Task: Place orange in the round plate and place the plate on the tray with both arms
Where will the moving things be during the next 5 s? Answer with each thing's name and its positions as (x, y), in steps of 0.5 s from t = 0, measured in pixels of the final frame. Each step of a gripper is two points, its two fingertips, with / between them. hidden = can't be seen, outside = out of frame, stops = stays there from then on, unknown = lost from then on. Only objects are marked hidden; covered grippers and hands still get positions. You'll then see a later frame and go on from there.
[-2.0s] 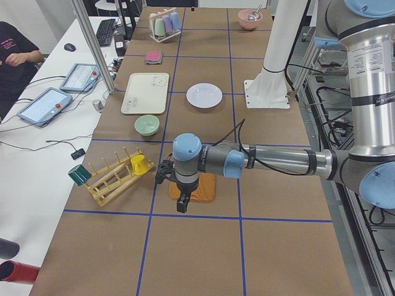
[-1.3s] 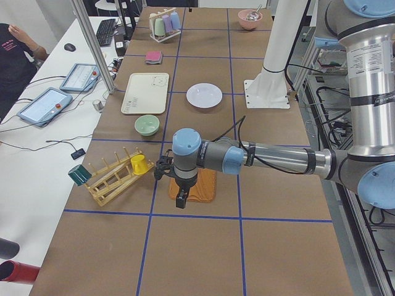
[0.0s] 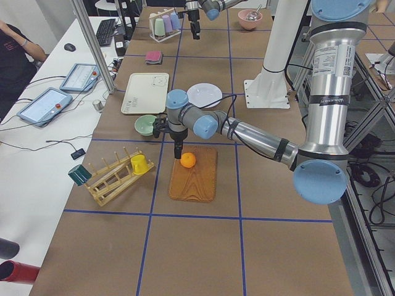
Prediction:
orange fruit: (188, 160) (188, 160) (188, 160) (190, 155) (191, 150) (193, 145) (193, 116) (196, 98) (201, 91) stops
robot's left gripper: (179, 158)/(181, 142) (178, 164)/(179, 149) (179, 167)/(180, 152) (184, 166)/(184, 152) (189, 167)/(189, 153) (193, 153)/(193, 142) (192, 123)/(191, 113) (199, 100)/(197, 92) (203, 97)/(202, 88) (204, 95)/(202, 86) (200, 94)/(199, 83)
robot's right gripper: (199, 39)/(196, 39) (199, 45)/(197, 46) (199, 46)/(197, 47) (201, 47)/(198, 48) (201, 48)/(199, 50) (201, 50)/(198, 51) (201, 56)/(198, 58) (205, 69)/(203, 70) (207, 74)/(205, 75) (207, 77)/(205, 79) (206, 80)/(205, 82)

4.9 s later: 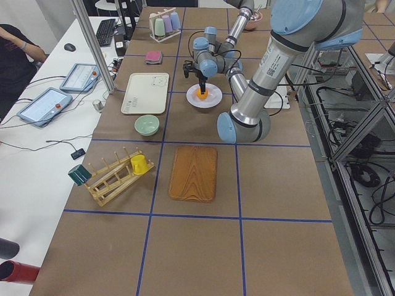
orange fruit: (202, 94) (202, 95) (202, 95) (202, 96) hidden hidden hidden hidden (143, 87) (144, 89) (145, 90)
round white plate: (204, 96) (204, 97) (205, 98) (205, 99) (199, 95) (193, 90) (179, 87) (162, 84) (148, 82) (149, 85) (151, 86)
robot's left gripper: (202, 94)/(201, 83) (195, 99)/(195, 88) (190, 104)/(191, 92) (188, 106)/(190, 94) (186, 108)/(189, 96) (176, 120)/(181, 108) (167, 132)/(175, 120) (165, 136)/(173, 123) stops
robot's right gripper: (206, 80)/(205, 82) (206, 82)/(206, 84) (206, 84)/(206, 86) (206, 84)/(206, 84) (205, 82)/(205, 82) (199, 77)/(199, 77) (182, 70)/(182, 70) (167, 71)/(167, 72) (159, 71)/(160, 72) (161, 75)/(161, 75) (161, 76)/(164, 77)

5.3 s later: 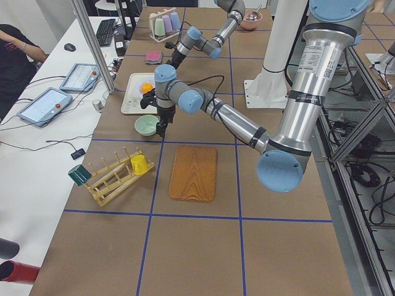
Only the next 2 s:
robot's left gripper: (163, 136)/(171, 123) (163, 138)/(171, 125) (161, 161)/(170, 146) (166, 195)/(174, 176) (170, 205)/(176, 184)
robot's right gripper: (164, 74)/(169, 74) (169, 61)/(173, 58) (178, 36)/(178, 29) (182, 19)/(181, 12) (187, 10)/(186, 4)

